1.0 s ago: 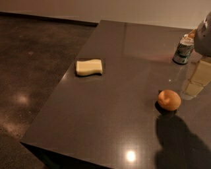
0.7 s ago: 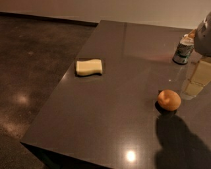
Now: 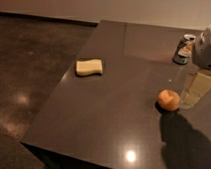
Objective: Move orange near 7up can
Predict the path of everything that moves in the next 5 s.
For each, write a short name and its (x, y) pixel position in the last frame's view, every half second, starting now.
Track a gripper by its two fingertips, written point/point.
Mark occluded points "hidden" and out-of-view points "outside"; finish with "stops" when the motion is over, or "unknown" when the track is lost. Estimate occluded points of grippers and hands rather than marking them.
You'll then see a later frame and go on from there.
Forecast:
orange: (169, 100) (169, 100) (169, 100) (169, 100) (169, 100) (170, 99) (172, 94) (174, 82) (181, 72) (185, 69) (187, 66)
robot gripper: (185, 106)/(180, 53) (179, 114)/(175, 62) (174, 121)/(169, 71) (171, 124)/(166, 76) (169, 118)/(166, 83) (169, 109)/(167, 87) (171, 105)/(168, 83) (172, 93)/(171, 73) (176, 82)/(177, 66) (180, 77)/(181, 63) (181, 73)/(182, 60)

